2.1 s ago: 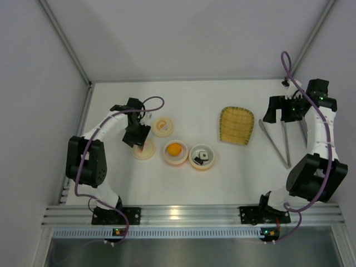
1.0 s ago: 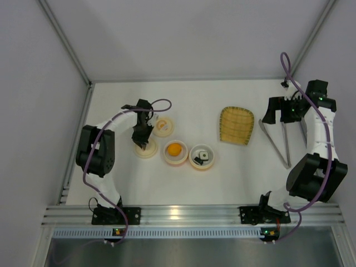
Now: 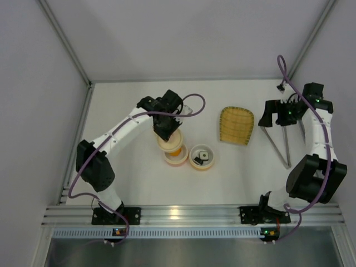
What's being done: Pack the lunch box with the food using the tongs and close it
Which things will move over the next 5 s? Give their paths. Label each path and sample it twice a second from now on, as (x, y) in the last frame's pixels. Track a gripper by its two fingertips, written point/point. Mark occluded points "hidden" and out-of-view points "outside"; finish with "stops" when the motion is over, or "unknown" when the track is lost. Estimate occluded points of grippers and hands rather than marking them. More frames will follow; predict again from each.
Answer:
cream lid with pink handle: (170, 141) (173, 148) (175, 151) stops
robot's left gripper: (166, 139)/(167, 140) (169, 148)/(170, 149) (171, 150)/(172, 151) stops

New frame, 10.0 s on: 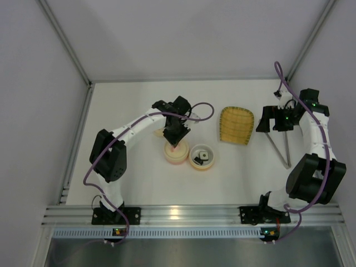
cream lid with orange handle: (163, 126) (163, 126) (163, 126) (163, 126) (163, 126) (163, 127) (165, 127) (166, 127) (166, 127) (165, 125) (186, 115)
robot's left gripper: (173, 145)/(176, 147) (174, 146)/(175, 147) (171, 145)/(174, 152) (162, 114)/(174, 127) (147, 120)/(158, 125) (152, 124)/(161, 127) (154, 123)/(162, 127) (157, 122)/(165, 126) (162, 125)/(167, 128) (163, 126)/(164, 127) (179, 107)/(180, 107)

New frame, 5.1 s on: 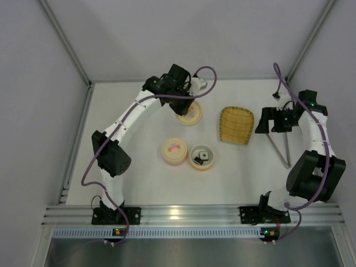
cream lid with orange handle: (189, 113) (199, 149) (201, 152) (203, 153) stops
robot's left gripper: (185, 113)/(186, 114) (193, 150)/(194, 151) (198, 148)/(198, 149) (200, 153)/(200, 153) (198, 152)/(199, 153) (199, 154)/(200, 155) stops
robot's right gripper: (255, 132)/(271, 131) (266, 130)/(281, 132) (267, 129)/(282, 132) (266, 130)/(281, 132) stops

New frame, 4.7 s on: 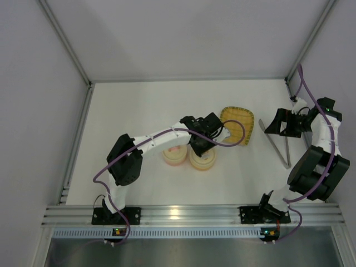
robot's left gripper: (200, 154)/(201, 155) (200, 154)/(202, 157) (201, 154)/(202, 155) (200, 153)/(201, 154) (200, 150)/(203, 155) (200, 148)/(206, 155) (201, 147)/(207, 155) (198, 143)/(205, 152) (194, 130)/(198, 135) (155, 134)/(163, 141) (158, 145)/(166, 153)

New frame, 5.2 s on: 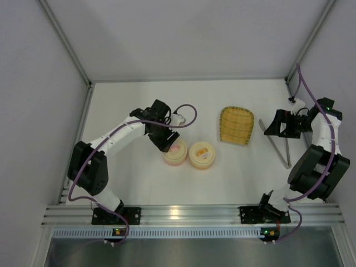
robot's left gripper: (161, 143)/(168, 151) (167, 143)/(174, 152) (169, 145)/(176, 154) (170, 145)/(176, 153) (172, 133)/(179, 141) (175, 137)/(178, 139) (172, 144)/(174, 146) (173, 146)/(178, 152) (175, 149)/(180, 155) (179, 148)/(180, 149) (180, 155)/(180, 155)

